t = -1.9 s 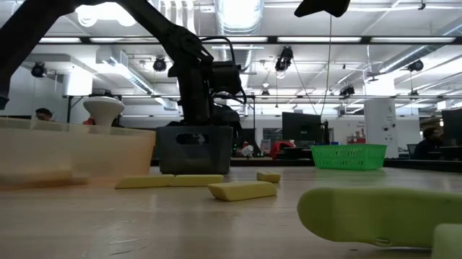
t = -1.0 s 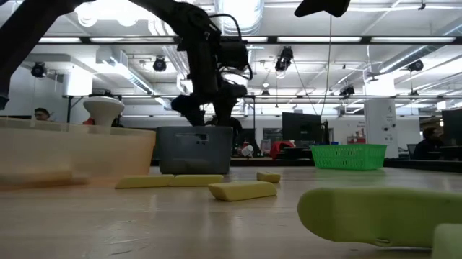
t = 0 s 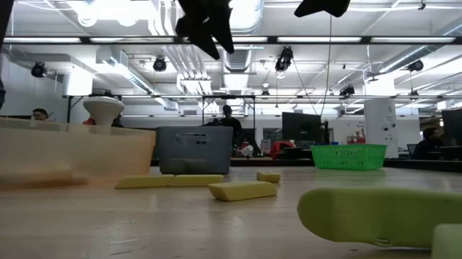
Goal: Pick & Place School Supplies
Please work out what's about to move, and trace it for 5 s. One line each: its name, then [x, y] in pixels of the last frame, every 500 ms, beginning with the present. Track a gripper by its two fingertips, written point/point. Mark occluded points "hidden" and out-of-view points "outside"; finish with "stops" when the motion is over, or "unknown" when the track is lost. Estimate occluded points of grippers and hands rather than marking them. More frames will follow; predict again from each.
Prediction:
robot's left gripper: [216, 57]/[229, 51] [214, 18]/[226, 15] outside outside outside outside [340, 13]/outside [315, 131]/[366, 104] [307, 160]/[349, 150] [298, 183]/[331, 187] [311, 118]/[357, 68]

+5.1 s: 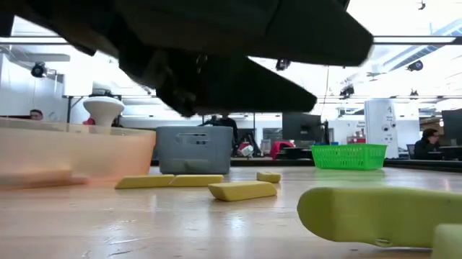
robot's left gripper: [309, 99]/[354, 45] [307, 60]/[349, 10] [292, 38]/outside [290, 49]/[320, 4] [284, 64]/[311, 25] [282, 69]/[308, 33] [273, 88]/[295, 65] [268, 98]/[287, 83] [268, 100]/[285, 86] [269, 101]/[286, 85] [261, 116]/[280, 100]
robot's right gripper: outside/[298, 15] outside/[322, 25] outside outside outside outside outside outside outside stops

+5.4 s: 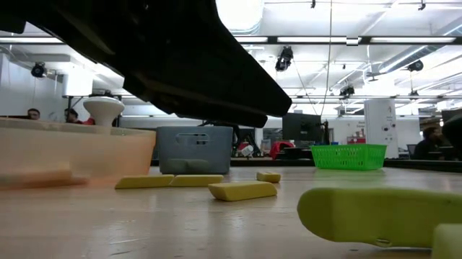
lime green stapler: [404, 222] [404, 222] [404, 222] [404, 222] [405, 227] [400, 223] [393, 191] [387, 146] [301, 40] hidden [222, 6]
robot's left gripper: [262, 119]/[283, 104] [263, 120]/[284, 105] [263, 120]/[284, 106] [263, 120]/[284, 106] [263, 121]/[284, 107] [260, 124]/[280, 113] [261, 124]/[281, 113] [260, 62]/[282, 37] outside outside outside
robot's right gripper: outside outside outside outside outside outside outside outside [374, 50]/[363, 67] outside [236, 1]/[244, 12]

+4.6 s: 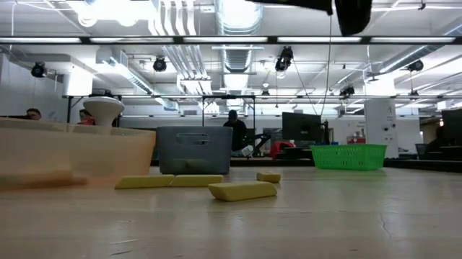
lime green stapler: hidden [217, 11] [201, 40] [197, 77] [194, 113] [195, 133] [199, 140] [196, 140] [196, 140] [198, 141] [200, 143]
robot's left gripper: outside outside [130, 1]/outside outside stops
robot's right gripper: outside outside/[238, 11] [217, 52]/[225, 57] [206, 91]/[216, 94] [201, 113]/[210, 116] [203, 119]/[212, 123] [212, 131]/[222, 134] [208, 130]/[217, 133] [207, 130]/[217, 133] [213, 133]/[222, 135] [213, 133]/[222, 136]

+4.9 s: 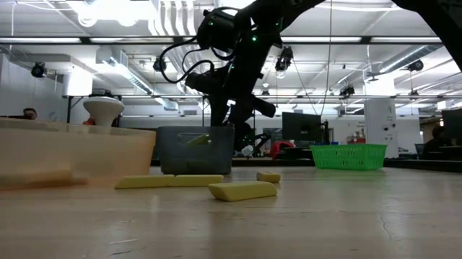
lime green stapler: [199, 141] [201, 149] [202, 157] stops
robot's right gripper: [214, 133]/[223, 136] [213, 134]/[223, 136] [212, 133]/[223, 136] [210, 76]/[218, 79] [226, 19]/[231, 22] [258, 23]/[263, 26] [264, 84]/[270, 88] [256, 103]/[266, 110] [253, 133]/[268, 142] stops

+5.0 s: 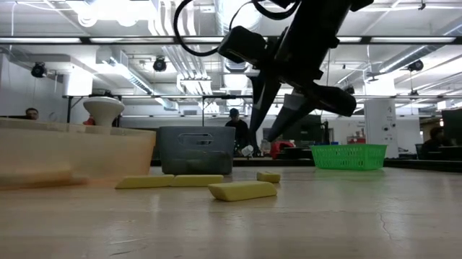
yellow eraser: [269, 177] [267, 177] [266, 178] [265, 178] [265, 178] [264, 178] [264, 178] [265, 178] [270, 176] [279, 174] [282, 173]
robot's right gripper: [253, 133]/[268, 140] [250, 150]/[276, 159] [256, 166]/[276, 170] [254, 167]/[274, 171] [256, 170]/[273, 173] [248, 159]/[266, 163] [232, 151]/[251, 156] [249, 169]/[267, 174] [283, 179]/[299, 180] [295, 172]/[311, 172] [282, 157]/[291, 156]

